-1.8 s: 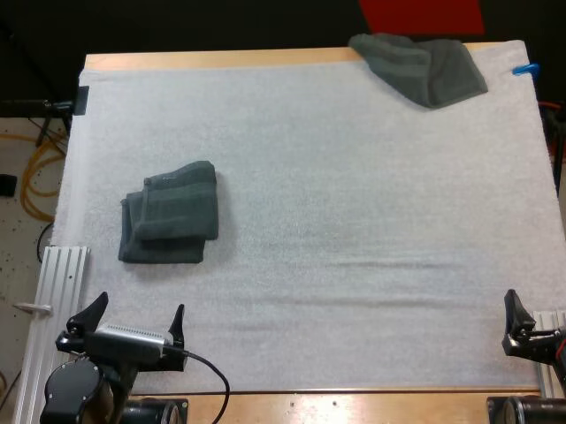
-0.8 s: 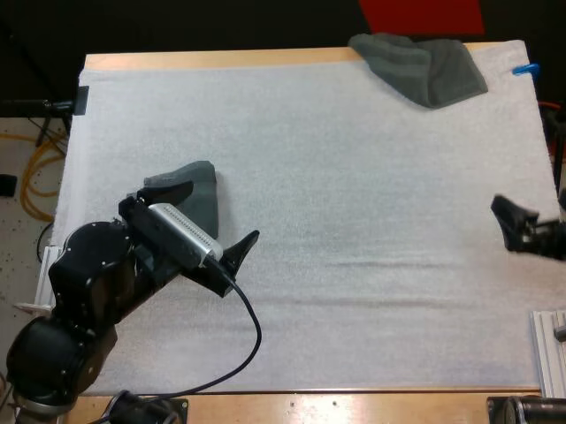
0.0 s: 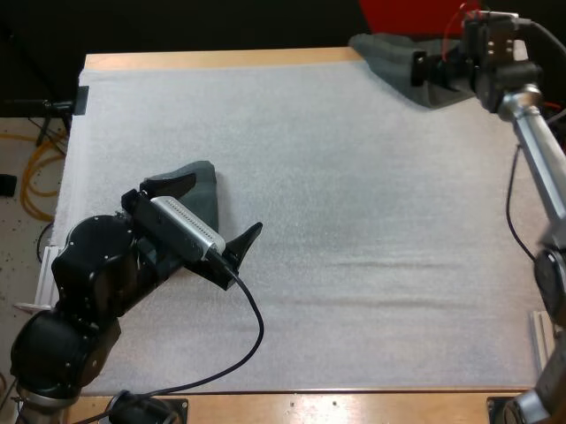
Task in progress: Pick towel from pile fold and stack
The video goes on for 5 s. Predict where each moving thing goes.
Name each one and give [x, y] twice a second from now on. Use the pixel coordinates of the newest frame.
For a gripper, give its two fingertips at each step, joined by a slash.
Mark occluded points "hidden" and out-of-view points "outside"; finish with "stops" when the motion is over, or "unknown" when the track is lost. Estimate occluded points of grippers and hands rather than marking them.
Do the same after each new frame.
dark gray towel: [423, 68] [423, 68] [423, 68] [423, 68] [424, 71] [428, 90] [424, 151] [329, 207] [299, 219] [294, 221] [294, 221]
robot's left gripper: [197, 183]/[259, 222] [197, 183]/[259, 222] [203, 181]/[263, 218] [204, 181]/[264, 219] [204, 181]/[264, 218] [178, 191]/[243, 230] [178, 223]/[239, 263] [178, 227]/[239, 267] [178, 227]/[239, 267] [178, 226]/[239, 266] [196, 242]/[253, 272]
robot's right gripper: [419, 66]/[473, 49] [422, 73]/[462, 60] [412, 87]/[445, 78] [426, 96]/[435, 94] [429, 56]/[430, 56] [488, 8]/[489, 8] [451, 100]/[452, 99] [301, 195]/[301, 195] [260, 191]/[293, 156] [390, 163]/[431, 147] [381, 193]/[416, 184]

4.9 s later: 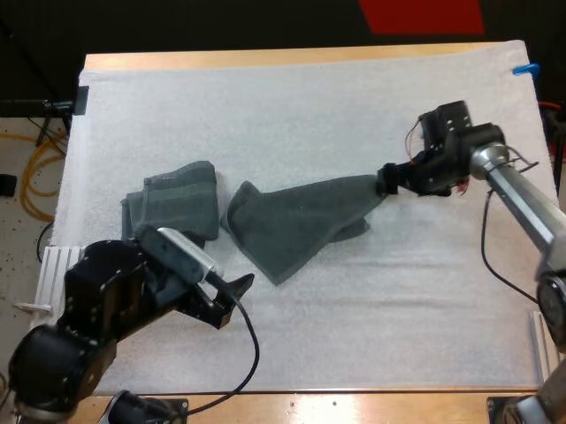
dark gray towel: [294, 221] [294, 221] [302, 220] [320, 226] [342, 236] [350, 239] [350, 237] [354, 231] [372, 218] [374, 252] [363, 296]
robot's left gripper: [194, 240]/[251, 271] [199, 243]/[254, 274] [208, 245]/[261, 276] [265, 248]/[312, 288] [280, 236]/[322, 272] [279, 246]/[320, 280] [289, 254]/[309, 270] [300, 258]/[301, 259] [305, 182]/[306, 183] [302, 246]/[303, 247] [295, 250]/[296, 250]
robot's right gripper: [386, 189]/[422, 179] [371, 193]/[391, 190] [400, 186]/[401, 186] [439, 255]/[439, 254] [451, 268]/[451, 268] [450, 266]/[450, 266] [450, 266]/[450, 265] [447, 258]/[448, 258] [464, 172]/[464, 172] [473, 234]/[473, 234] [465, 252]/[465, 252]

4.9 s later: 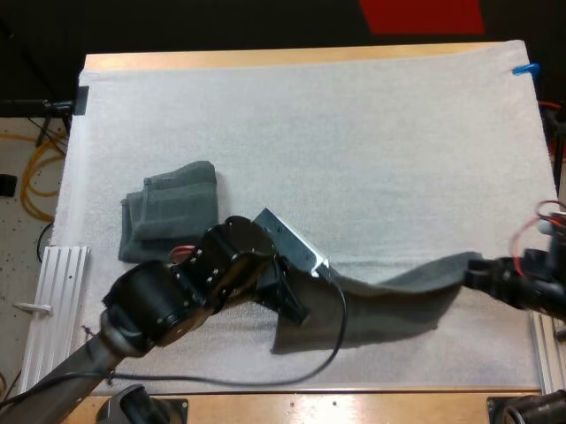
dark gray towel: [367, 305] [348, 261] [341, 241] [341, 238] [341, 238] [341, 238] [341, 238] [341, 238] [344, 239] stops
robot's left gripper: [297, 262]/[298, 263] [286, 187]/[287, 187] [280, 167]/[280, 167] [258, 148]/[305, 160] [235, 168]/[289, 187] [252, 261]/[301, 285] [245, 282]/[294, 304] [246, 281]/[295, 302] [246, 281]/[295, 302] [254, 285]/[302, 299] [281, 289]/[313, 295]
robot's right gripper: [474, 261]/[475, 261] [425, 189]/[425, 189] [415, 183]/[416, 183] [397, 140]/[427, 141] [433, 185]/[470, 180] [451, 285]/[487, 283] [417, 310]/[446, 314] [399, 297]/[423, 303] [423, 300]/[424, 300] [437, 302]/[438, 303] [437, 303]/[437, 303]

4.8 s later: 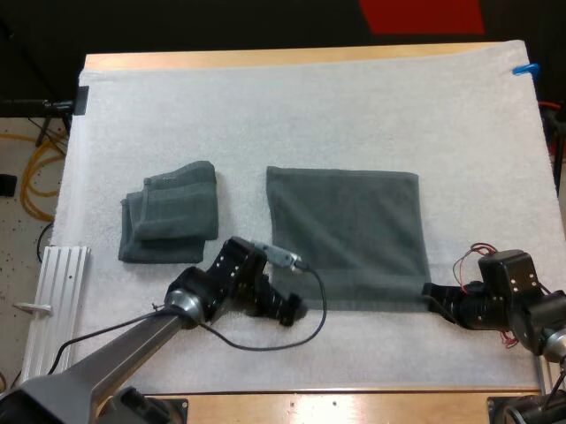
robot's left gripper: [270, 296]/[312, 304] [295, 295]/[299, 295] [279, 303]/[279, 303] [271, 228]/[271, 228] [276, 205]/[276, 205] [278, 213]/[281, 213] [280, 189]/[303, 200] [274, 210]/[294, 224] [275, 215]/[294, 228] [285, 216]/[286, 216] [289, 186]/[290, 186]
robot's right gripper: [437, 303]/[438, 303] [437, 303]/[437, 303] [445, 311]/[445, 311] [423, 246]/[423, 247] [421, 224]/[422, 224] [425, 216]/[426, 217] [422, 218]/[422, 218] [419, 219]/[420, 219] [418, 220]/[418, 220] [417, 219]/[418, 220] [424, 203]/[424, 204]

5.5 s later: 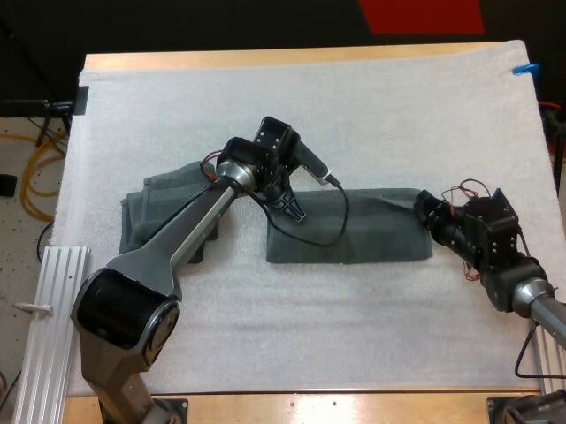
dark gray towel: [348, 227] [348, 227] [348, 227] [348, 227] [348, 227] [348, 227] [385, 223] [428, 218] [407, 221] stops
robot's left gripper: [282, 184]/[289, 189] [269, 161]/[307, 183] [231, 161]/[279, 175] [222, 216]/[268, 223] [234, 215]/[277, 222] [237, 216]/[280, 224] [237, 216]/[280, 224] [239, 217]/[282, 225] [240, 217]/[282, 225] [245, 211]/[286, 220] [301, 200]/[340, 197]
robot's right gripper: [424, 201]/[430, 204] [407, 173]/[444, 180] [420, 196]/[468, 186] [426, 236]/[472, 228] [406, 216]/[440, 220] [400, 214]/[421, 218] [449, 215]/[450, 215] [468, 198]/[469, 198] [395, 207]/[395, 207] [356, 202]/[393, 197] [413, 202]/[459, 184]

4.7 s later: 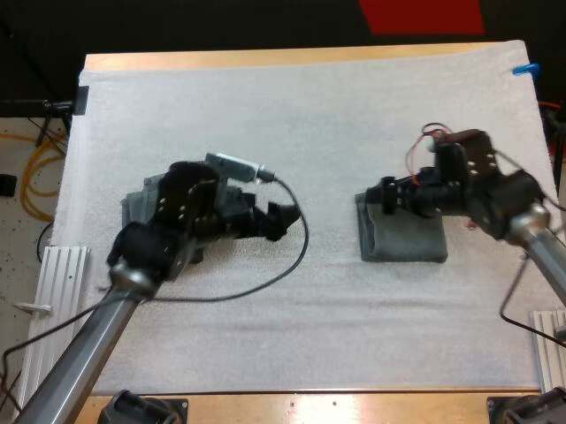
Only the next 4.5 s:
dark gray towel: [402, 223] [402, 223] [402, 223] [403, 223] [405, 220] [379, 206] [270, 182] [202, 189] [173, 194] [172, 198]
robot's left gripper: [264, 199]/[303, 203] [330, 209]/[370, 204] [365, 224]/[408, 217] [372, 239]/[406, 229] [389, 234]/[398, 231] [372, 184]/[373, 184] [247, 162]/[248, 162] [172, 160]/[173, 160] [131, 193]/[146, 192] [94, 165]/[138, 167]
robot's right gripper: [374, 197]/[412, 186] [435, 213]/[485, 195] [463, 231]/[519, 213] [464, 235]/[520, 218] [464, 235]/[520, 218] [464, 235]/[520, 218] [463, 230]/[519, 213] [463, 230]/[519, 213] [463, 230]/[519, 213] [454, 231]/[508, 212]

